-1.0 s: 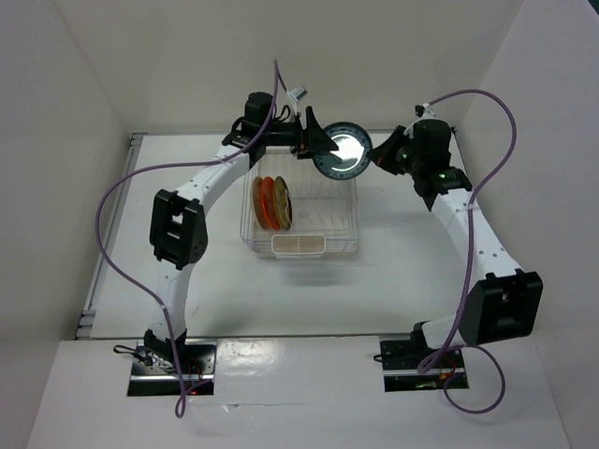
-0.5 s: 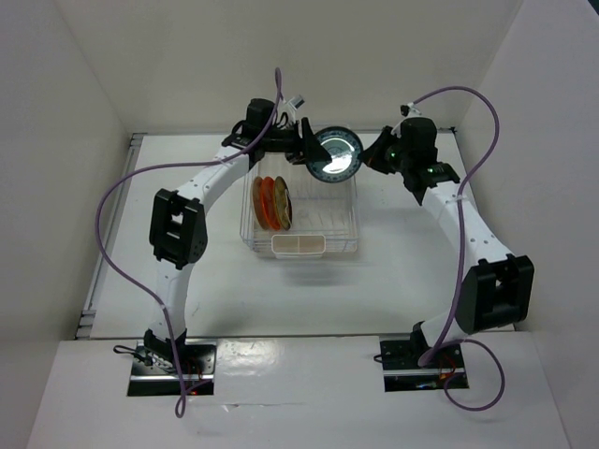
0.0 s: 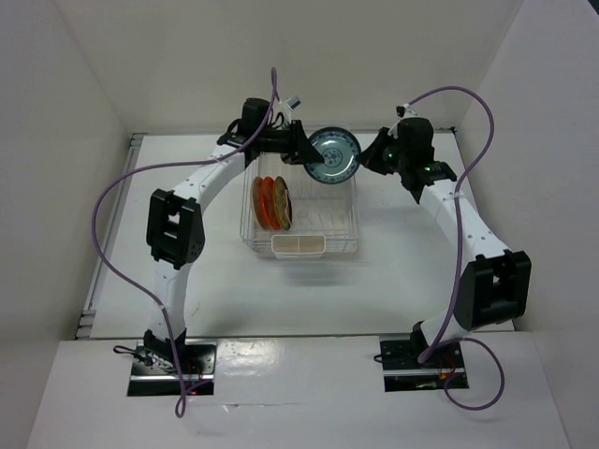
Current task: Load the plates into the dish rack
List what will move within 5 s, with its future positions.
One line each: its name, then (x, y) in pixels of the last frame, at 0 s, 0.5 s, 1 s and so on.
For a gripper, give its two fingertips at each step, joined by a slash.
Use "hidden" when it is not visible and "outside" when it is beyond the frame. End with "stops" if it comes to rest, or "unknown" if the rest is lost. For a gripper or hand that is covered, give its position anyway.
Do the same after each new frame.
blue patterned plate: (332, 155) (314, 159) (287, 168) (282, 180) (283, 194) (287, 202) (291, 204) stops
robot's left gripper: (320, 161)/(323, 160) (299, 151)/(300, 151) (274, 167)/(274, 167) (268, 182)/(269, 182) (276, 190)/(276, 190) (280, 198)/(280, 198) (287, 205)/(288, 205) (276, 208)/(296, 210) (279, 181)/(307, 185) (247, 141)/(280, 144) (214, 164)/(243, 167)
robot's right gripper: (358, 158)/(358, 158) (343, 149)/(369, 158) (358, 148)/(385, 160) (367, 159)/(392, 172) (373, 159)/(398, 172) (372, 160)/(397, 173) (370, 161)/(395, 174) (369, 161)/(394, 174) (368, 168)/(393, 181) (367, 162)/(392, 173) (373, 153)/(400, 162)

